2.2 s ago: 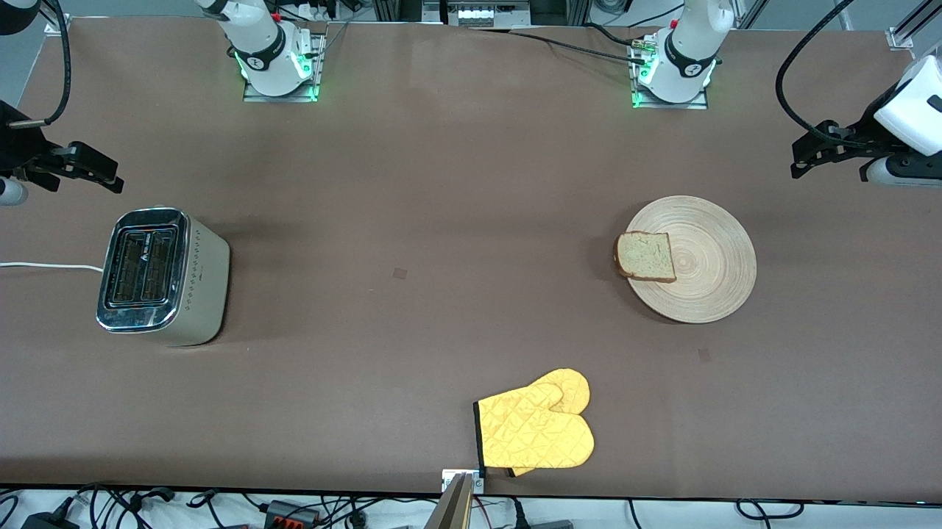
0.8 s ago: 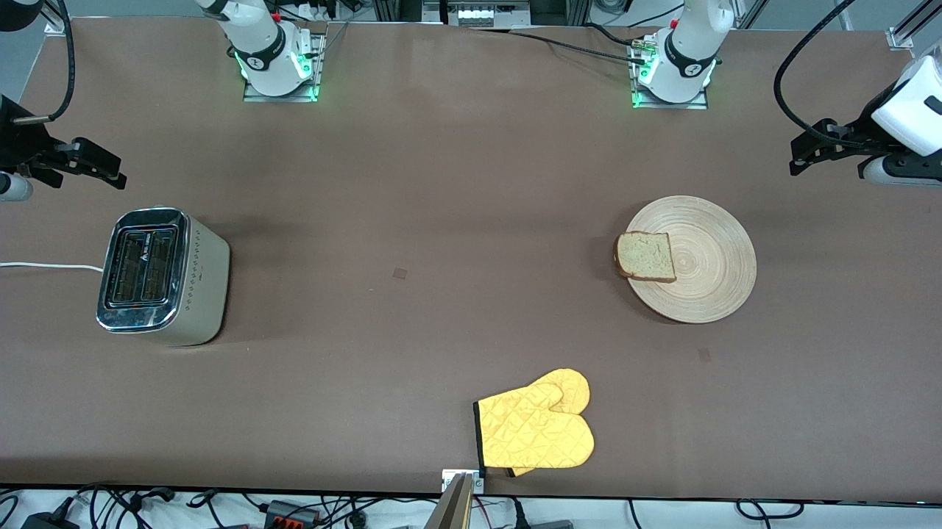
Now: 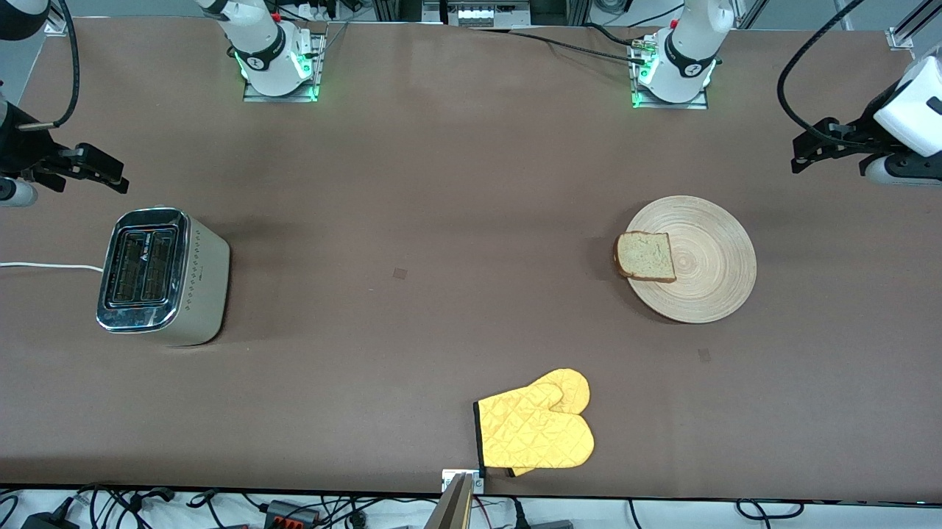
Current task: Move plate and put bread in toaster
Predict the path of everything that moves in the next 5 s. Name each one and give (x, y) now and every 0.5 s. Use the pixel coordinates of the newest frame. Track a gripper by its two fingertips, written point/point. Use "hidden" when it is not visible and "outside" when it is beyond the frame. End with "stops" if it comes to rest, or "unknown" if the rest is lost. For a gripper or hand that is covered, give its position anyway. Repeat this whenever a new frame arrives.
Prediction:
robot's left gripper: (796, 167)/(858, 170) (806, 187)/(865, 187) (818, 223)/(854, 217) (807, 218)/(808, 221) (810, 233)/(806, 237) (777, 246)/(772, 256) (758, 247)/(753, 256) (744, 248)/(741, 256) (735, 252)/(732, 258) stops
robot's right gripper: (66, 187)/(123, 188) (72, 197)/(129, 198) (88, 207)/(144, 207) (89, 209)/(145, 209) (100, 214)/(155, 213) (119, 223)/(173, 220) (156, 227)/(209, 220) (184, 226)/(237, 216) (218, 232)/(269, 218) (239, 246)/(288, 232) (262, 254)/(309, 238)

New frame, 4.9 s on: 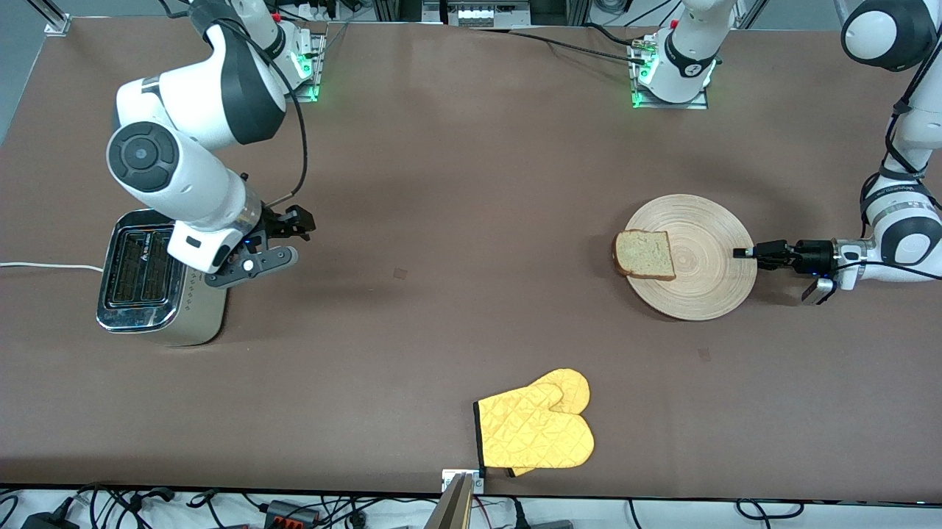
round wooden plate: (690, 257) (689, 254) (684, 254) (615, 274) (522, 287) (481, 276) stops
slice of bread: (645, 254) (645, 251) (640, 249) (568, 267) (474, 283) (435, 271) stops
robot's left gripper: (733, 253)/(732, 255) (733, 253)/(732, 254) (732, 252)/(731, 253) (662, 280)/(662, 281) (564, 282)/(564, 284) (525, 274)/(526, 275) (538, 273)/(540, 278) (671, 262)/(674, 284) (775, 232)/(791, 260) (790, 205)/(845, 226) (838, 202)/(903, 204)
robot's right gripper: (256, 252)/(303, 237) (271, 260)/(315, 244) (285, 257)/(324, 246) (291, 257)/(330, 248) (306, 256)/(341, 249) (315, 255)/(348, 251) (330, 256)/(359, 255) (350, 265)/(375, 268) (369, 269)/(391, 272) (386, 266)/(408, 270) (397, 268)/(411, 270)

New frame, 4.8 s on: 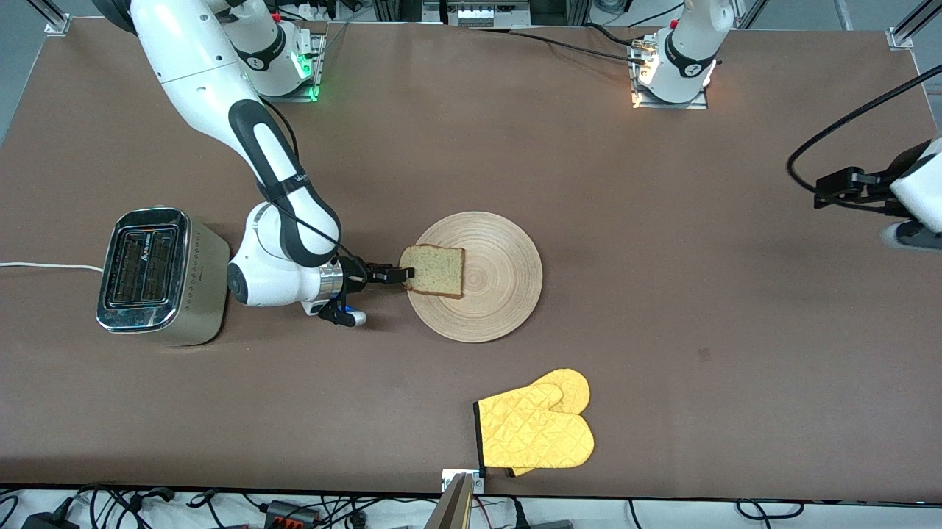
slice of bread: (431, 270) (433, 272) (432, 273) (394, 273) (344, 270) (293, 266) (243, 262) (193, 258) (142, 254) (145, 257) (151, 259)
robot's left gripper: (818, 201)/(883, 208) (841, 191)/(904, 192) (831, 182)/(893, 183) (831, 180)/(894, 181) (830, 179)/(893, 181) (830, 179)/(893, 181) (830, 179)/(893, 181) (828, 181)/(890, 182) (812, 170)/(875, 171) stops
robot's right gripper: (390, 268)/(411, 271) (403, 269)/(409, 270) (408, 272)/(411, 272) (367, 270)/(370, 270) (266, 263)/(270, 264) (160, 242)/(165, 243) (100, 232)/(105, 233) (103, 248)/(108, 249) (111, 248)/(115, 248) (119, 251)/(124, 251) (112, 259)/(152, 262)

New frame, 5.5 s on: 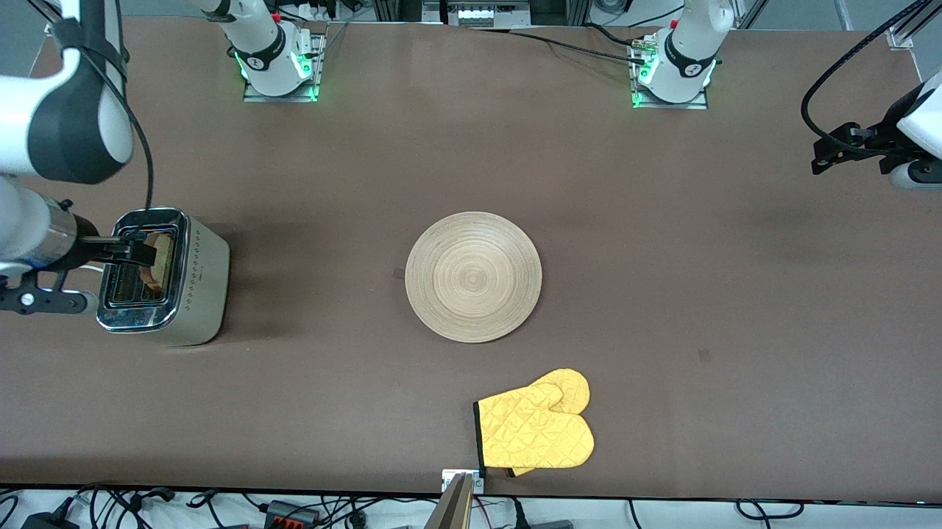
robot's right gripper: (84, 255)/(146, 260) (92, 250)/(148, 256) (68, 246)/(122, 253) (44, 242)/(99, 248) (43, 241)/(99, 246) (55, 218)/(112, 222) (69, 189)/(124, 192) stops

